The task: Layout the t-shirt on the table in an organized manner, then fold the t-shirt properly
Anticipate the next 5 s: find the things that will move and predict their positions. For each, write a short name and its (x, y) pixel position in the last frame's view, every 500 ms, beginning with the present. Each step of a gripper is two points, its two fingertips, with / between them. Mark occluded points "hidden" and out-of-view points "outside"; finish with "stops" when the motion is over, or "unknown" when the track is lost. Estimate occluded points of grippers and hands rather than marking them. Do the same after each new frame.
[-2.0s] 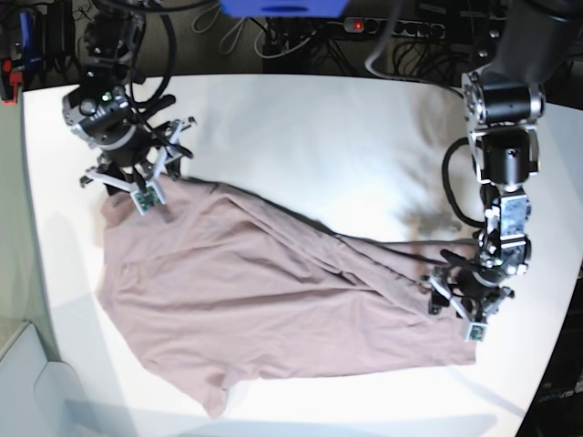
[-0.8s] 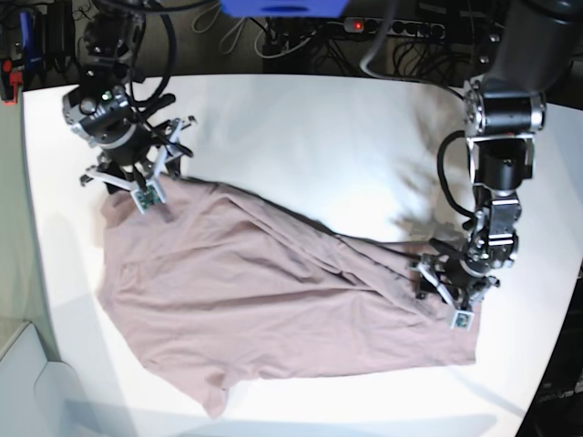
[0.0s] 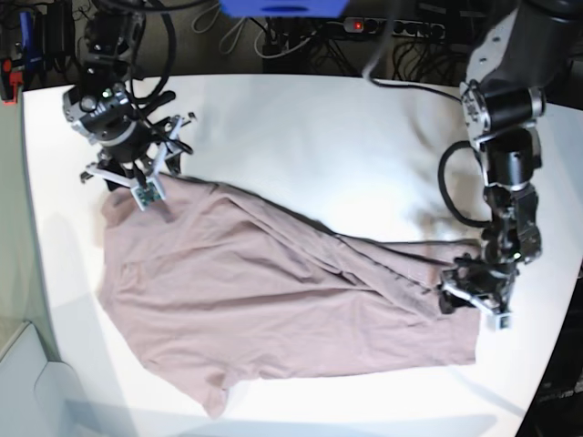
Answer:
dusty pink t-shirt: (260, 295) (260, 295) (278, 288) (292, 283) (294, 282) (294, 282) (294, 282) (294, 282) (294, 282) (292, 284) (290, 287)
robot's left gripper: (462, 307)/(440, 310) (444, 292)/(423, 297) (489, 263)/(468, 264) (534, 305)/(512, 306) (476, 251)/(457, 259) (466, 251)/(447, 259) (479, 244)/(460, 251) (499, 238)/(478, 243) (499, 237)/(478, 243) (525, 226)/(505, 232) (536, 252)/(518, 261)
robot's right gripper: (177, 173)/(151, 187) (178, 173)/(152, 186) (172, 160)/(147, 173) (170, 162)/(145, 176) (170, 163)/(145, 177) (169, 165)/(144, 178) (232, 188)/(208, 209) (213, 169)/(187, 189) (216, 168)/(191, 186) (188, 184)/(185, 186) (183, 207)/(181, 209)

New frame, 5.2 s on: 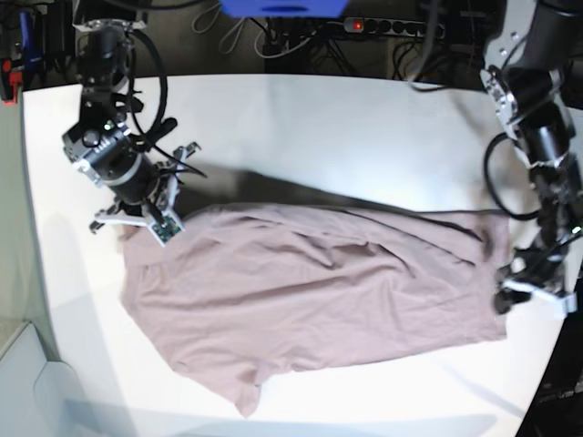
dusty pink t-shirt: (290, 288) (289, 287) (287, 286) (287, 286) (281, 283) (272, 279) (266, 276) stops
robot's left gripper: (518, 300)/(499, 308) (487, 281)/(469, 290) (479, 290)/(461, 299) (428, 293)/(425, 293) (437, 286)/(436, 286) (466, 281)/(466, 281) (474, 309)/(473, 309) (443, 305)/(402, 296) (403, 251)/(364, 242) (397, 246)/(360, 237) (382, 254)/(359, 249)
robot's right gripper: (176, 220)/(173, 222) (135, 259)/(132, 260) (119, 243)/(116, 244) (111, 239)/(108, 240) (110, 241)/(107, 242) (70, 234)/(68, 235) (85, 193)/(83, 194) (95, 186)/(77, 193) (100, 184)/(82, 191) stops

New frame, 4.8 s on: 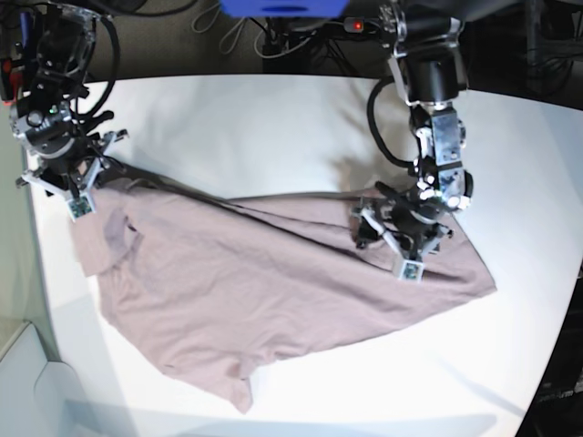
dusty pink t-shirt: (266, 276) (266, 276) (267, 274) (272, 263) (279, 245) (279, 237) (279, 237) (278, 237) (276, 241) (271, 248) (271, 248)
robot's left gripper: (391, 251)/(358, 243) (377, 253)/(365, 250) (387, 252)/(385, 252) (386, 199)/(384, 198) (365, 90)/(363, 89) (372, 83)/(365, 80) (400, 109)/(380, 100) (471, 209)/(456, 206) (437, 220)/(437, 220) (452, 279)/(452, 279) (463, 318)/(463, 318)
robot's right gripper: (100, 185)/(82, 192) (100, 189)/(82, 197) (100, 192)/(82, 199) (101, 191)/(82, 198) (101, 190)/(83, 197) (103, 174)/(79, 184) (85, 170)/(60, 179) (89, 173)/(63, 182) (90, 177)/(63, 187) (87, 174)/(62, 183) (73, 188)/(54, 194)

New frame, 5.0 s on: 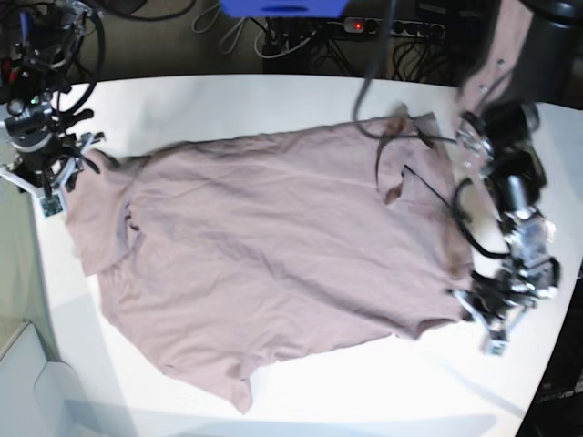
dusty pink t-shirt: (271, 248) (271, 248) (272, 248) (274, 251) (278, 254) (292, 257) (304, 258) (304, 258) (304, 258) (303, 258) (291, 258)
robot's left gripper: (463, 318)/(463, 318) (416, 267)/(416, 267) (451, 289)/(451, 289) (443, 300)/(443, 300) (400, 252)/(400, 251) (451, 277)/(451, 277) (498, 288)/(498, 288) (448, 199)/(448, 199) (465, 133)/(465, 133) (471, 137)/(470, 137) (472, 191)/(472, 191)
robot's right gripper: (73, 188)/(54, 194) (144, 207)/(143, 207) (120, 175)/(119, 175) (111, 173)/(111, 173) (125, 175)/(124, 175) (128, 167)/(127, 167) (128, 172)/(127, 172) (133, 199)/(133, 199) (157, 195)/(156, 196) (155, 198)/(154, 198) (121, 189)/(120, 189)

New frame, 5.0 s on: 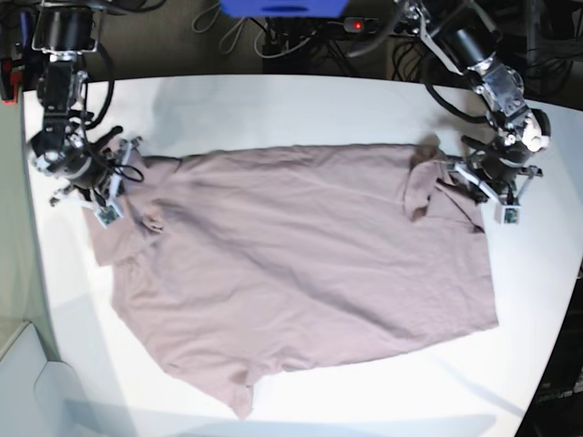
dusty pink t-shirt: (291, 258) (283, 254) (283, 254) (283, 254) (284, 253) (286, 252) (287, 249) stops
robot's left gripper: (472, 191)/(472, 191) (519, 169)/(518, 169) (486, 184)/(485, 184) (402, 223)/(402, 223) (345, 198)/(344, 197) (367, 145)/(367, 144) (409, 98)/(409, 98) (443, 64)/(443, 64) (439, 157)/(439, 157) (378, 222)/(378, 221) (431, 163)/(431, 163)
robot's right gripper: (121, 189)/(120, 189) (132, 215)/(132, 216) (279, 215)/(279, 216) (297, 209)/(297, 210) (283, 211)/(283, 211) (248, 231)/(247, 231) (250, 238)/(249, 238) (238, 240)/(237, 240) (228, 241)/(227, 241) stops

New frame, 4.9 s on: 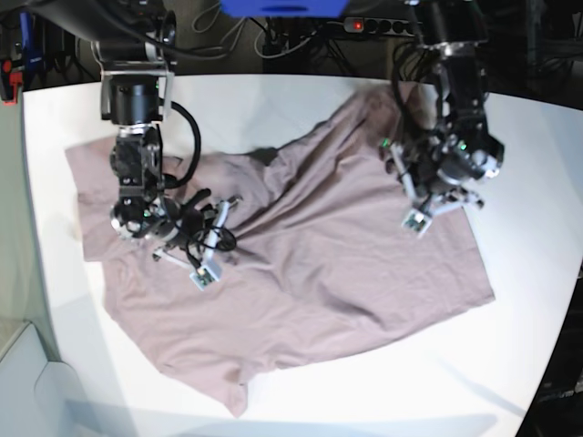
dusty pink t-shirt: (287, 247) (287, 247) (287, 247) (287, 247) (302, 245) (304, 245) (303, 243) (302, 238) (302, 237) (302, 238) (303, 232)
robot's left gripper: (409, 189)/(409, 189) (537, 127)/(536, 127) (554, 188)/(554, 188) (405, 212)/(405, 212) (448, 248)/(448, 248) (485, 303)/(485, 303) (478, 279)/(478, 279) (467, 262)/(467, 262) (467, 174)/(467, 174) (472, 198)/(472, 198) (483, 208)/(483, 208)
robot's right gripper: (227, 240)/(227, 241) (226, 241)/(225, 242) (217, 235)/(217, 235) (191, 250)/(190, 251) (126, 219)/(125, 220) (139, 186)/(138, 187) (156, 134)/(155, 134) (157, 115)/(156, 115) (125, 176)/(124, 176) (155, 132)/(155, 133) (151, 102)/(150, 102)

